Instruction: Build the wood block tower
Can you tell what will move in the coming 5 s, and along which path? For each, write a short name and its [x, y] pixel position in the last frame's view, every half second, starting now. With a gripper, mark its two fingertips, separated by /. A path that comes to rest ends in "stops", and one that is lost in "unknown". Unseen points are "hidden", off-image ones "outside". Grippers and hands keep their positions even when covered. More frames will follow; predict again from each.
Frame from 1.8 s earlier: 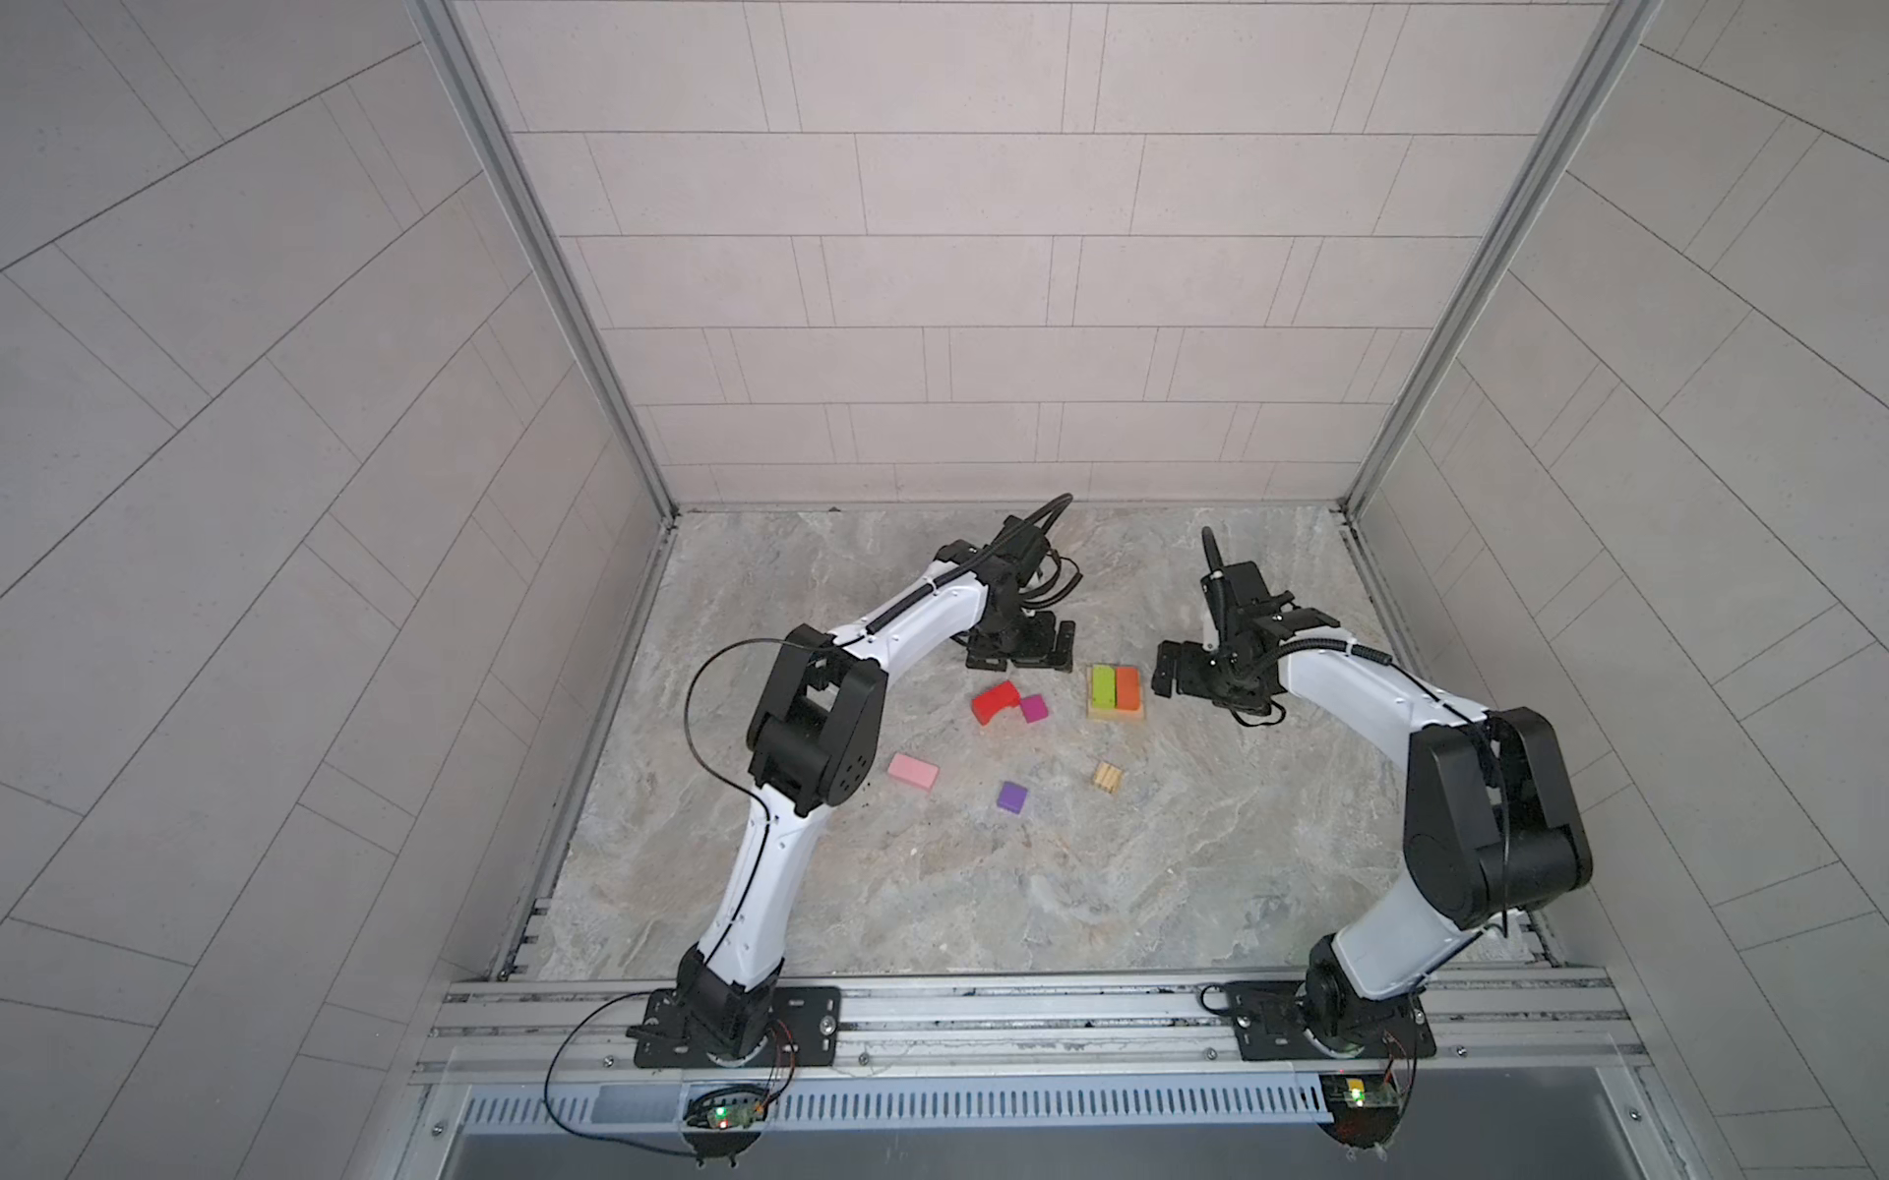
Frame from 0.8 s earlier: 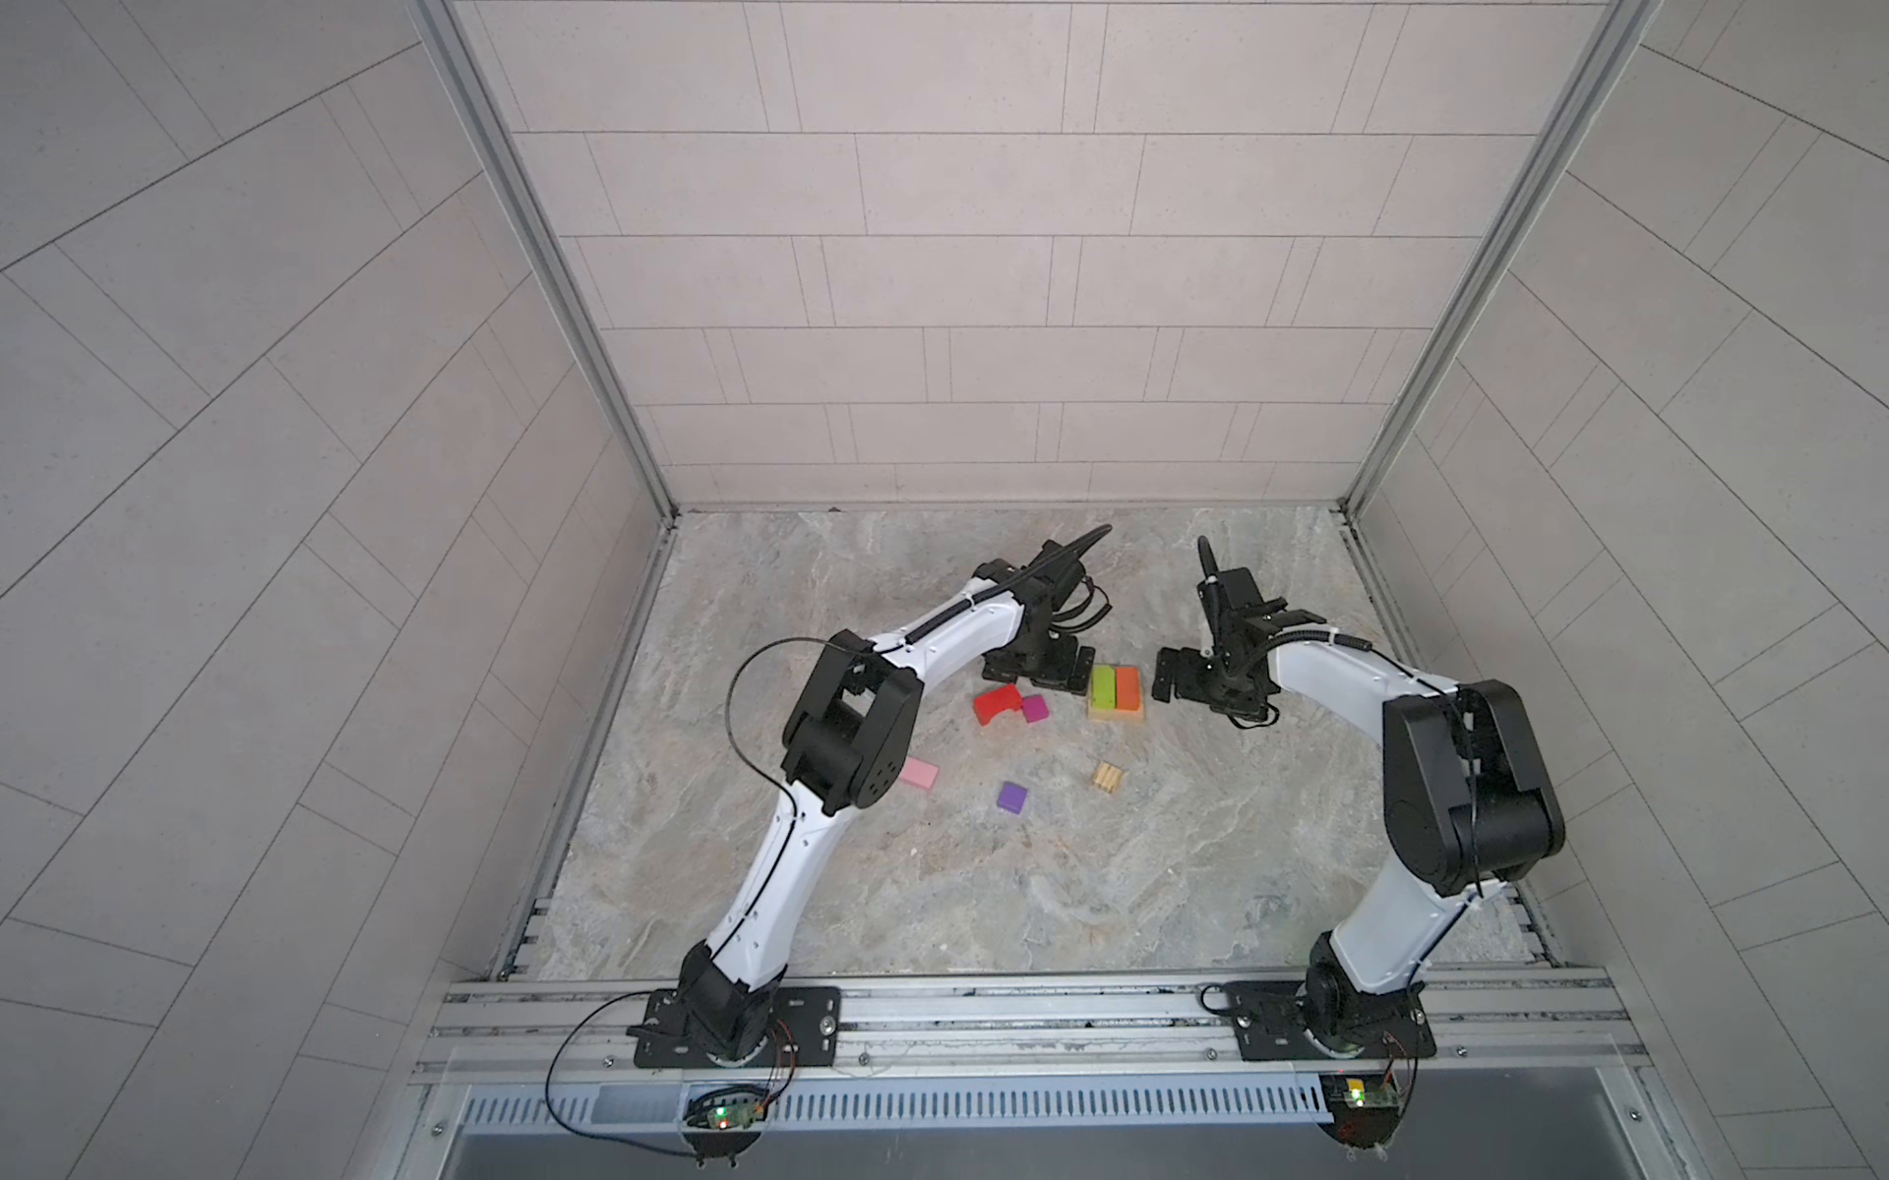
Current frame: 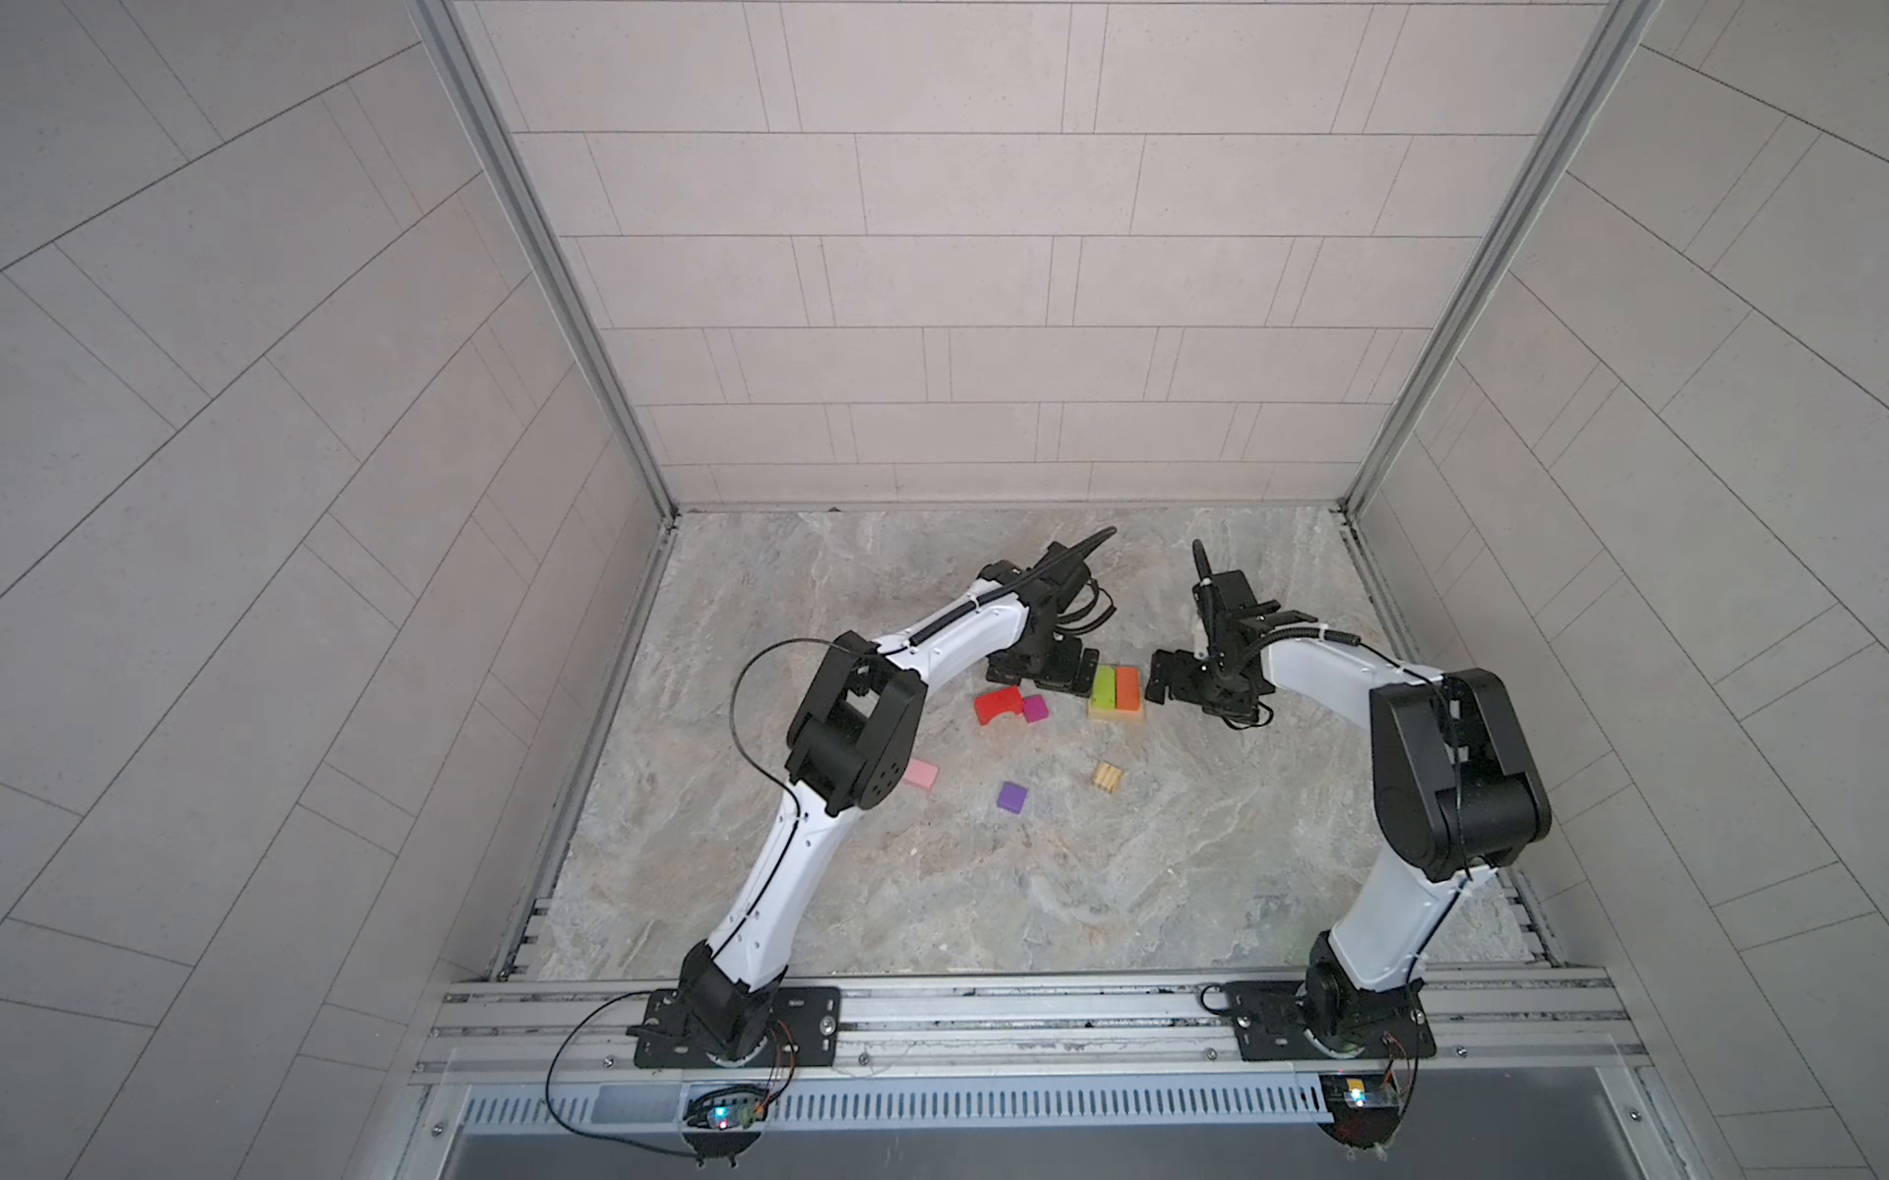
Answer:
left gripper: [1089, 693]/[1018, 684] [1092, 693]/[1021, 684] [1093, 694]/[1022, 685] [1095, 696]/[1024, 687] [1093, 694]/[1022, 686] [1081, 688]/[1010, 682] [1047, 674]/[976, 673] [990, 666]/[913, 678] [963, 655]/[886, 675] [952, 648]/[878, 673] [949, 647]/[875, 673]
right gripper: [1148, 699]/[1157, 664] [1145, 699]/[1154, 664] [1144, 699]/[1153, 664] [1142, 699]/[1151, 664] [1144, 699]/[1153, 664] [1147, 695]/[1155, 659] [1151, 682]/[1160, 644] [1097, 702]/[1104, 660] [1035, 710]/[1036, 667] [999, 713]/[1006, 675] [984, 717]/[1010, 691]

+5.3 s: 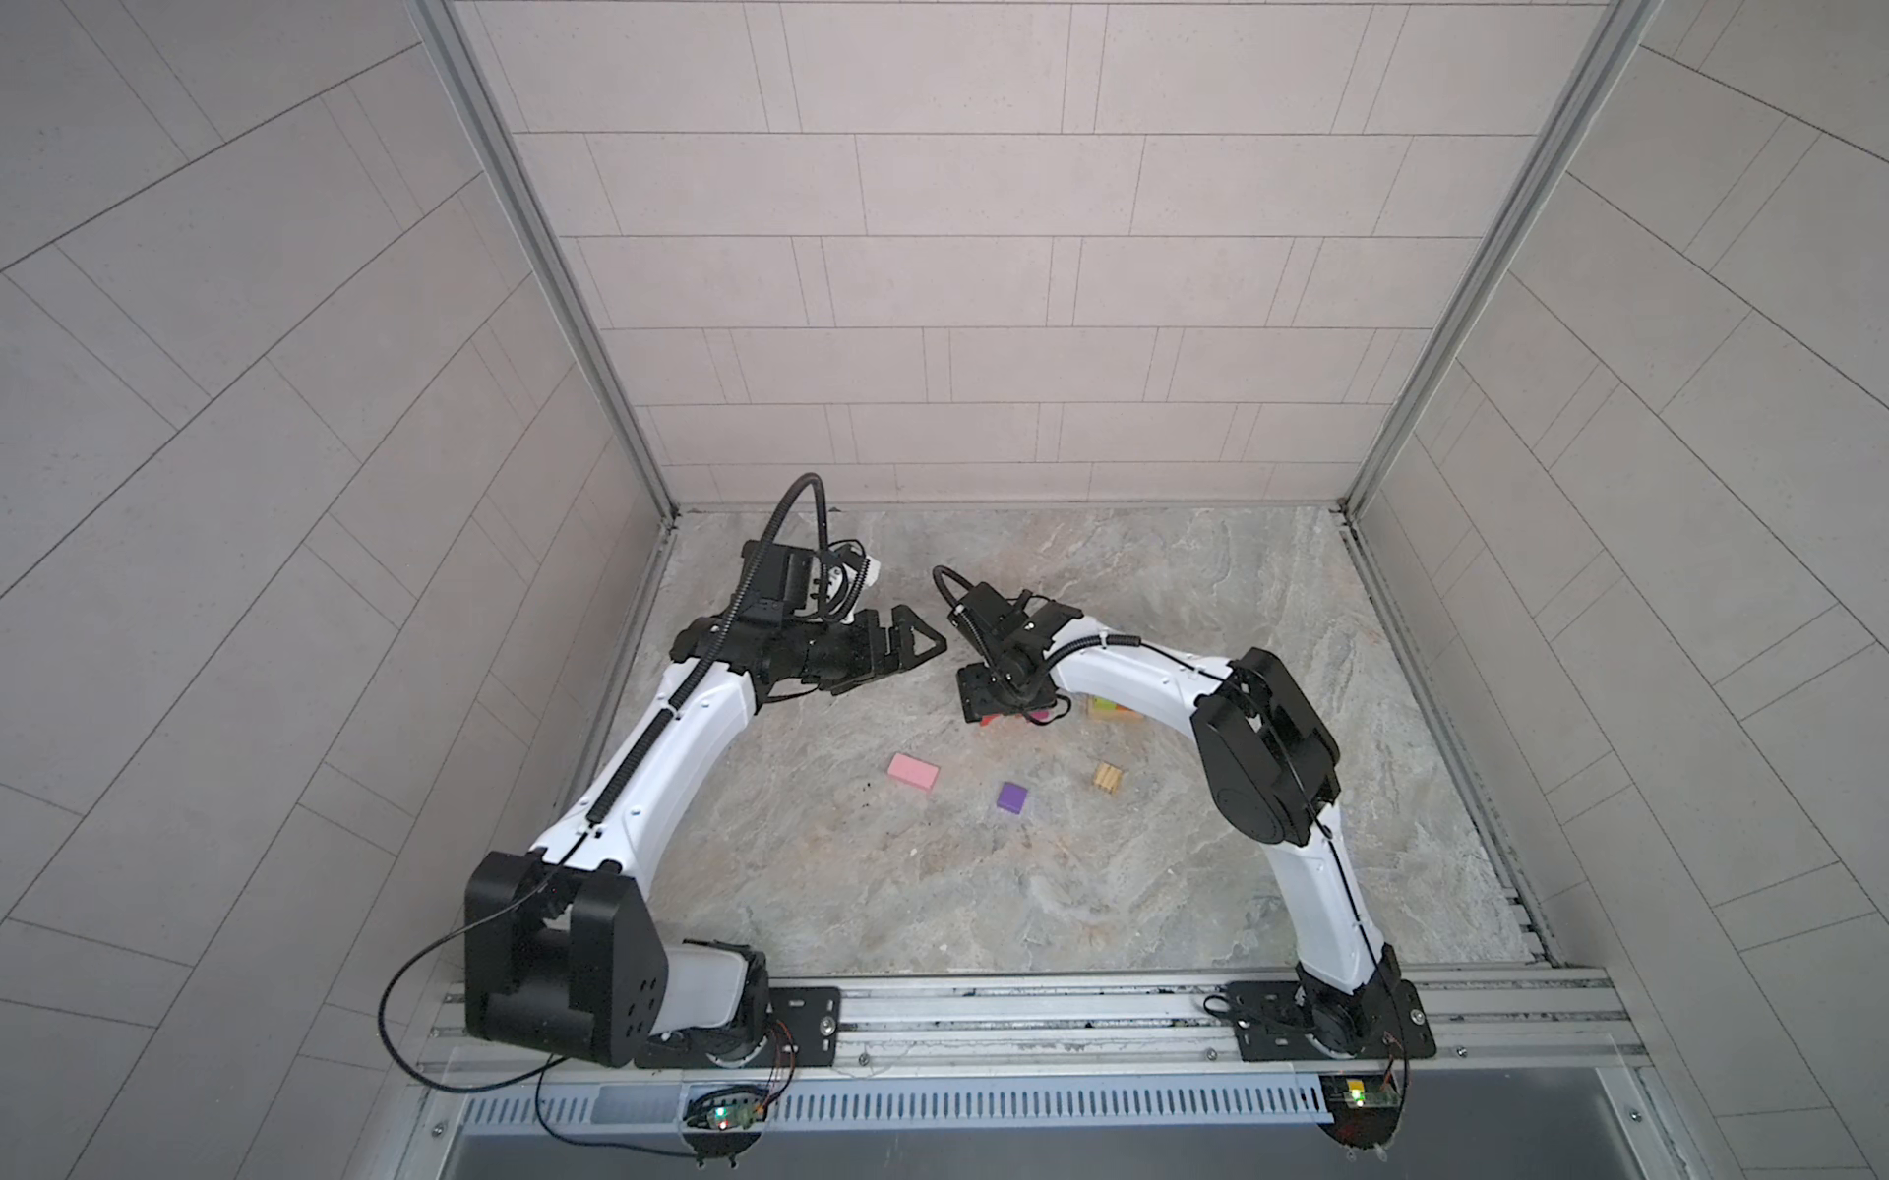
right gripper: [974, 720]/[1012, 702] [976, 720]/[1014, 702] [979, 718]/[1017, 702] [984, 706]/[1022, 695] [1004, 681]/[1045, 673] [1051, 679]/[1093, 674] [1090, 681]/[1131, 678] stops

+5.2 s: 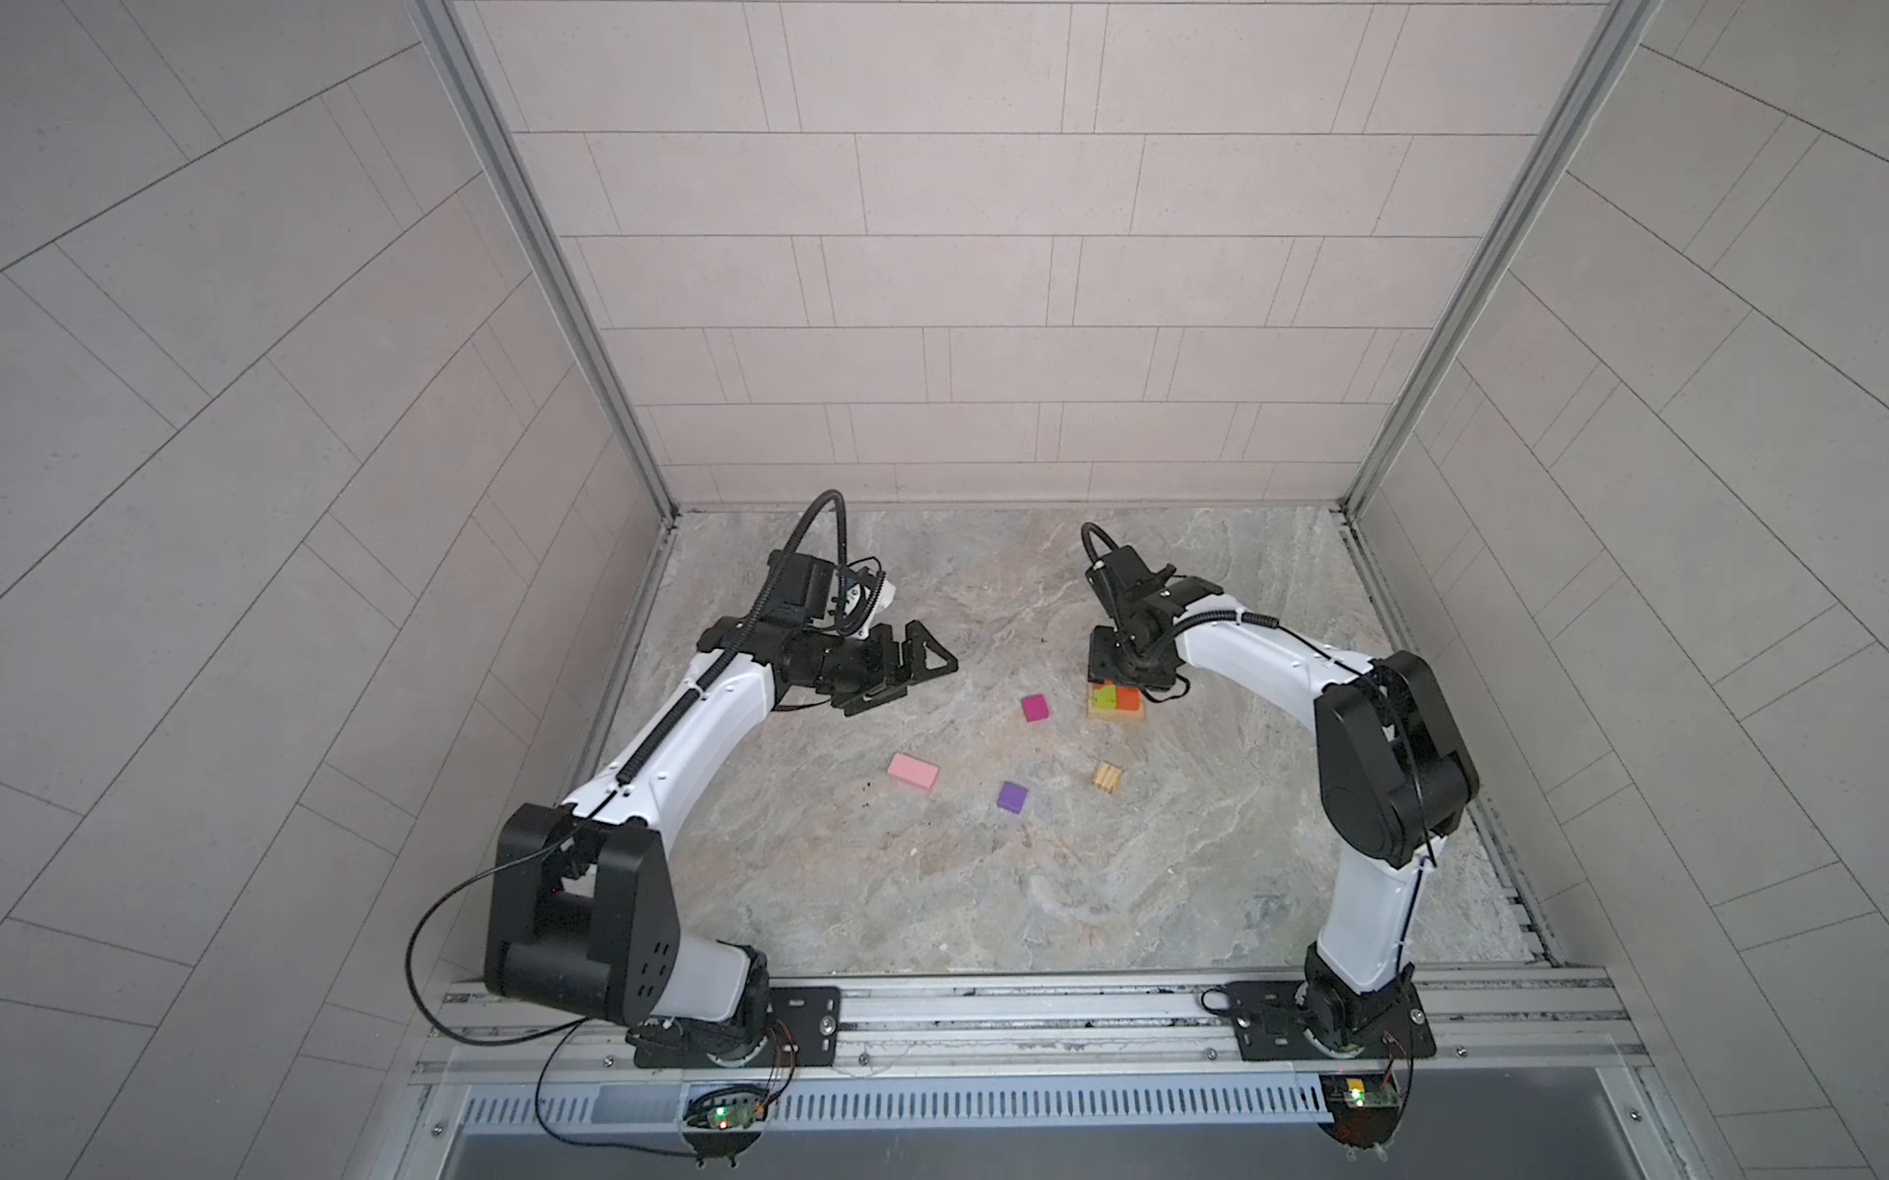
left gripper: [959, 667]/[883, 693] [959, 667]/[883, 693] [959, 667]/[883, 693] [959, 667]/[883, 693] [959, 667]/[883, 693] [959, 667]/[883, 693] [959, 667]/[883, 693] [959, 668]/[883, 693] [959, 672]/[883, 695] [946, 691]/[871, 709] [930, 714]/[856, 726]

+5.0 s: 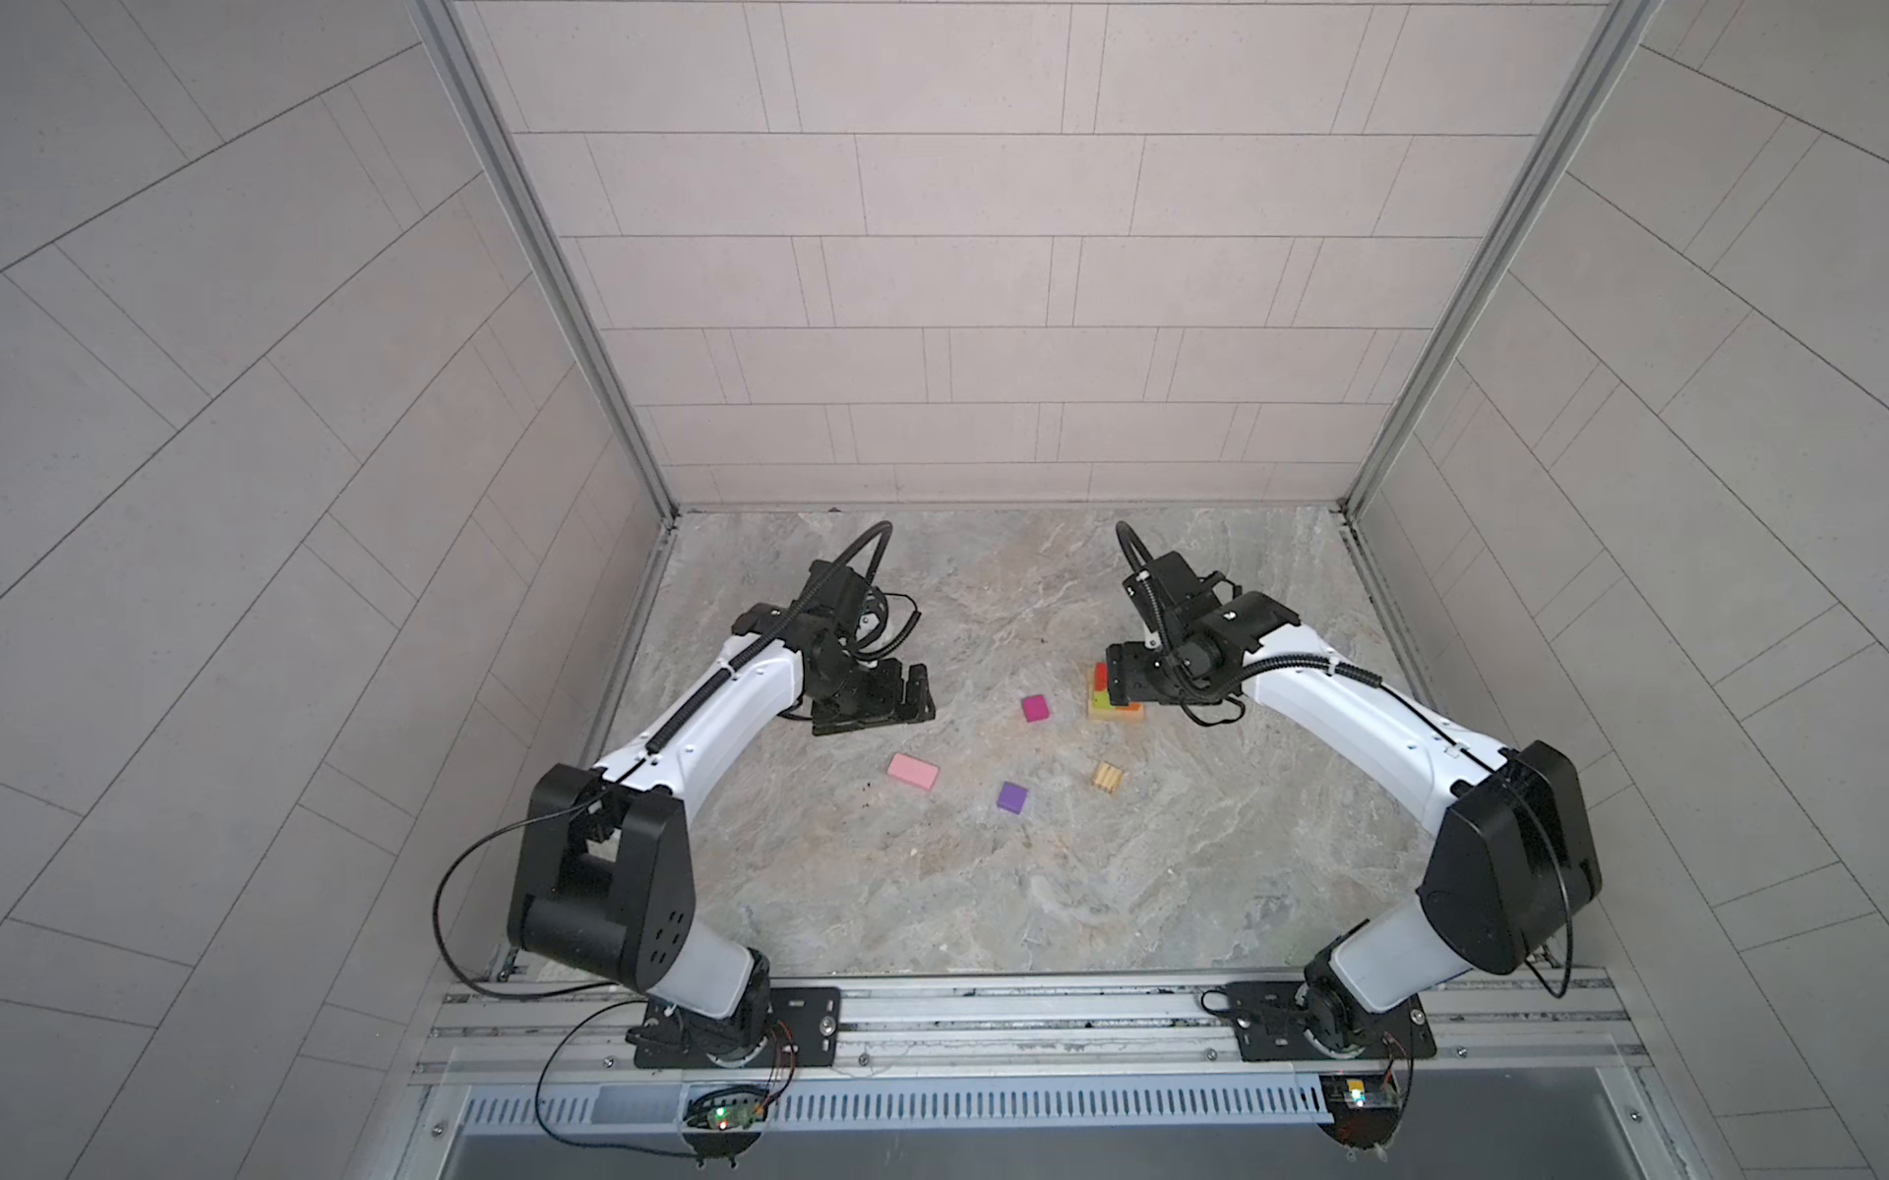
light pink rectangular block: [912, 770] [912, 770] [912, 770] hidden hidden hidden hidden hidden hidden [995, 737] [995, 737]
left gripper: [930, 714]/[856, 726] [937, 766]/[866, 759] [941, 773]/[871, 764] [944, 785]/[877, 773] [939, 786]/[882, 772] [930, 782]/[892, 771] [937, 781]/[899, 769] [966, 762]/[928, 754] [1004, 749]/[963, 745] [1021, 740]/[967, 735] [992, 699]/[924, 693]
right gripper: [1113, 702]/[1166, 696] [1118, 715]/[1168, 706] [1128, 717]/[1175, 711] [1130, 720]/[1178, 711] [1130, 720]/[1178, 711] [1130, 720]/[1178, 711] [1131, 720]/[1178, 712] [1137, 724]/[1185, 715] [1147, 738]/[1194, 731] [1130, 748]/[1179, 744] [1077, 752]/[1130, 746]

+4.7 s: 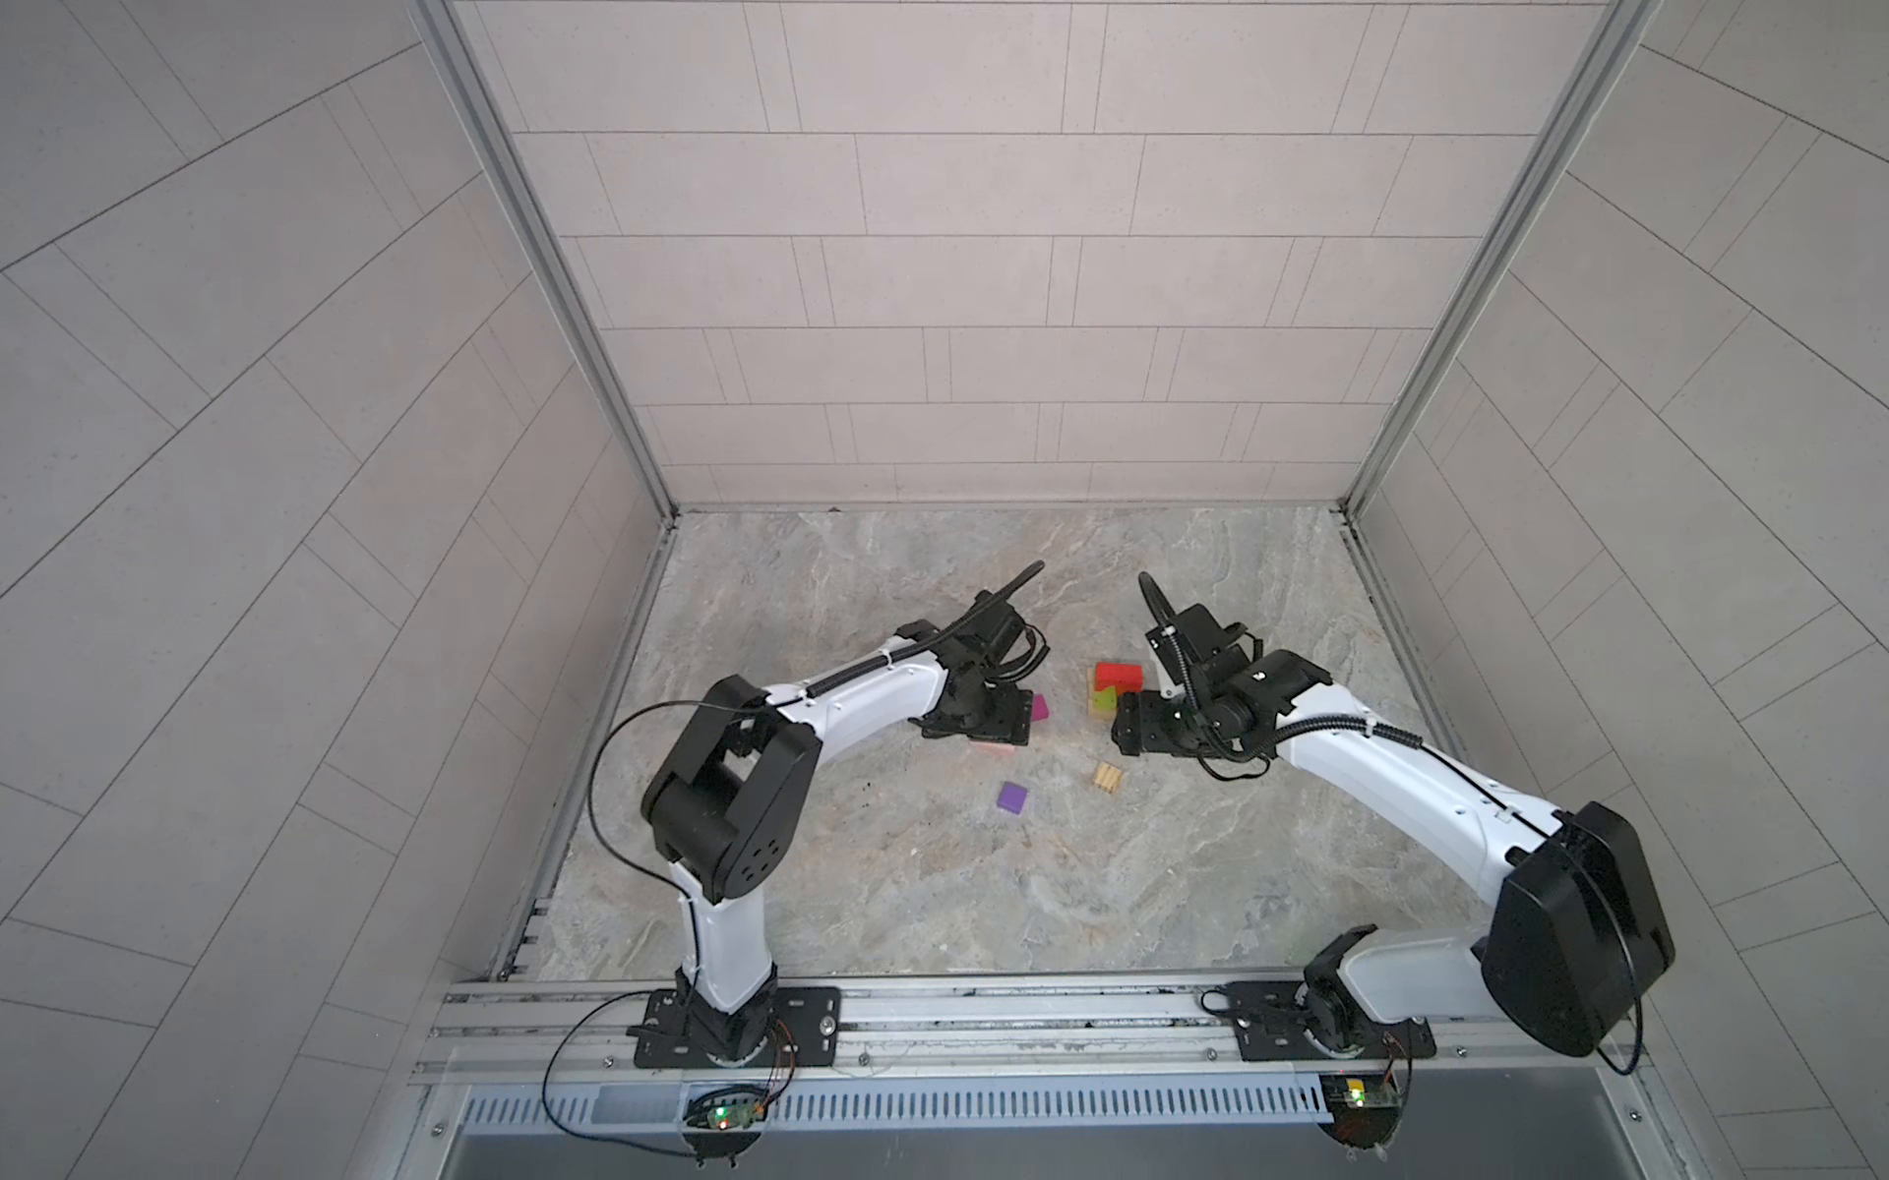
left gripper: [1024, 737]/[962, 732] [975, 698]/[907, 695] [934, 695]/[866, 698] [915, 690]/[847, 698] stops
right gripper: [1119, 749]/[1169, 746] [1052, 750]/[1106, 745] [988, 745]/[1045, 742] [961, 744]/[1021, 743] [960, 746]/[1021, 748] [962, 746]/[1019, 749] [966, 750]/[1018, 750] [971, 755]/[1018, 751] [976, 760]/[1018, 752] stops

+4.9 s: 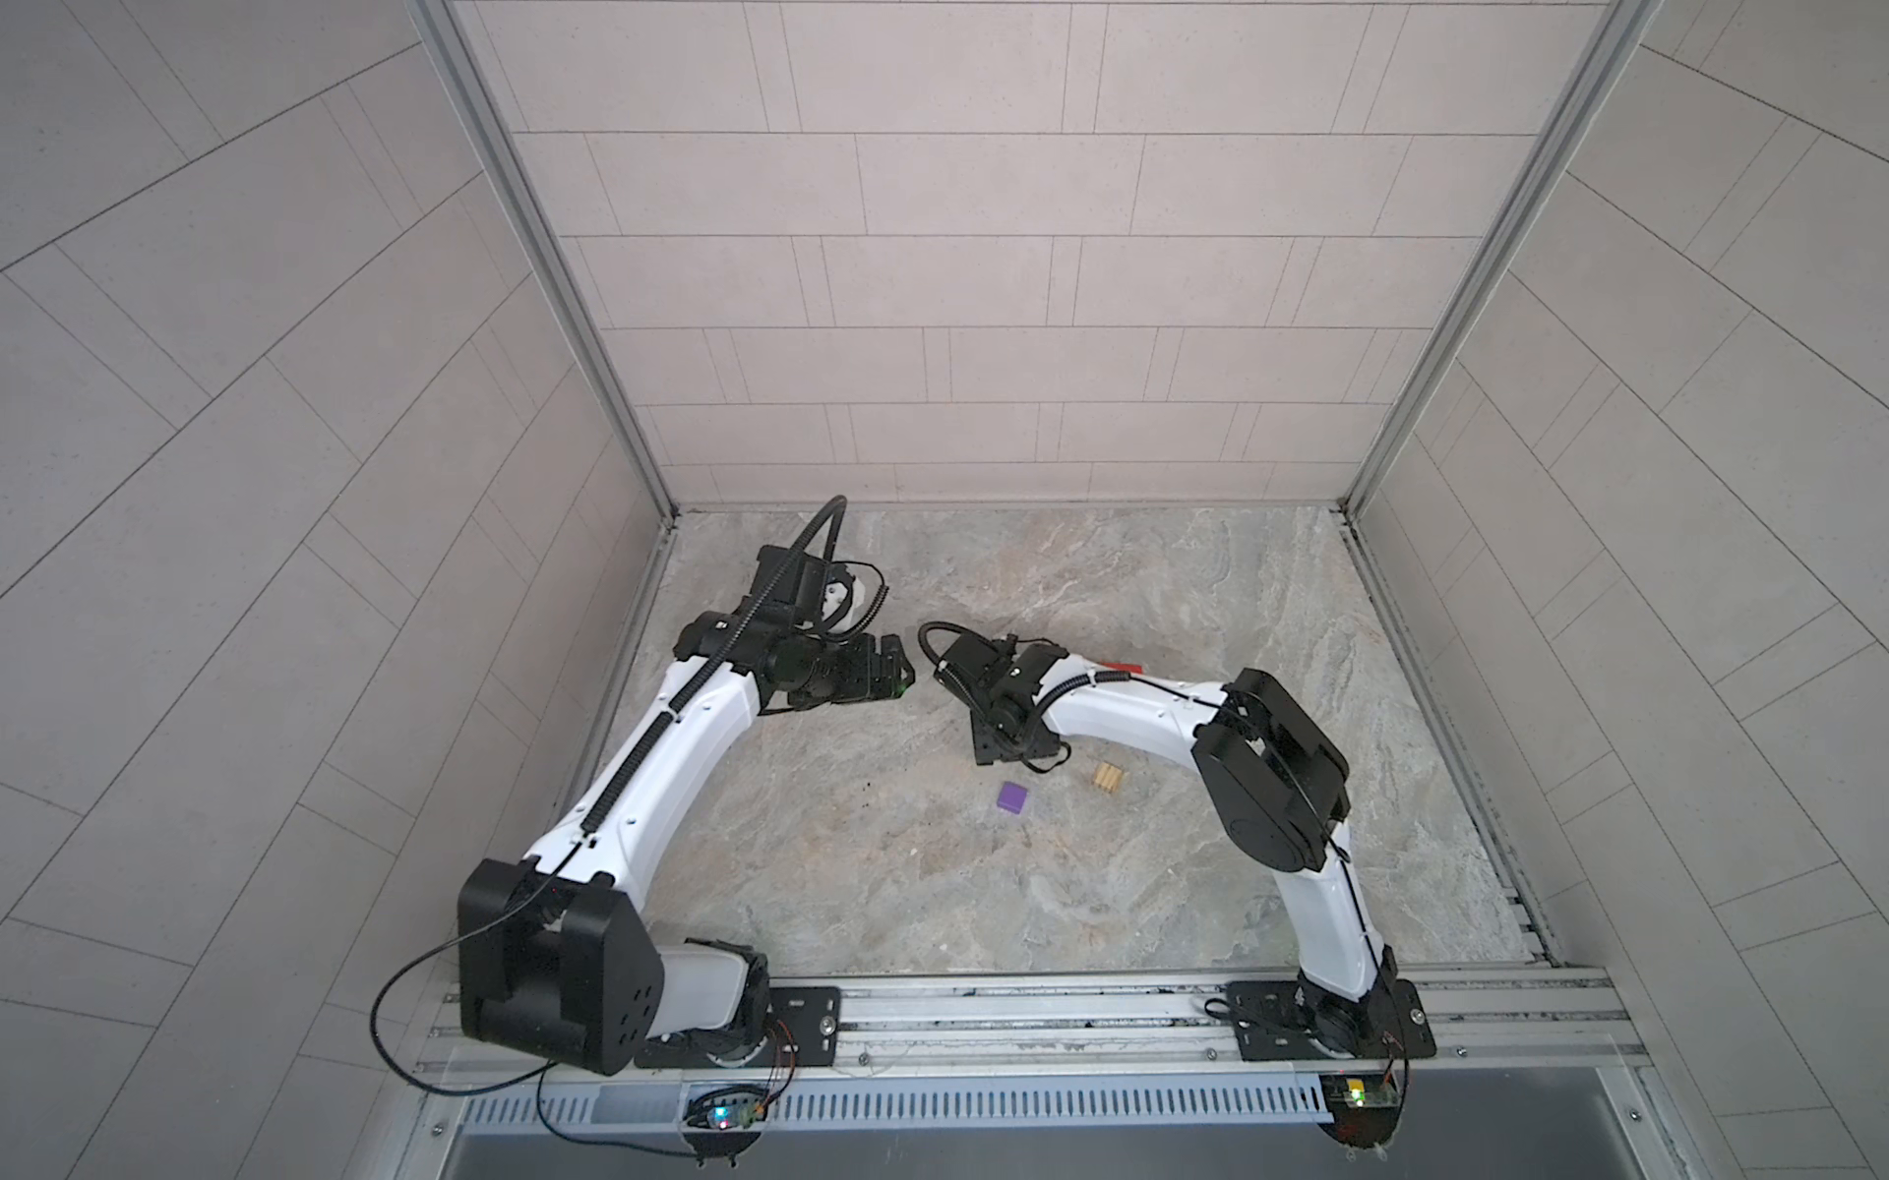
right gripper: [980, 758]/[1021, 749] [1021, 729]/[1063, 723] [1048, 705]/[1091, 701] [1076, 681]/[1119, 680] [1092, 667]/[1136, 667] stops

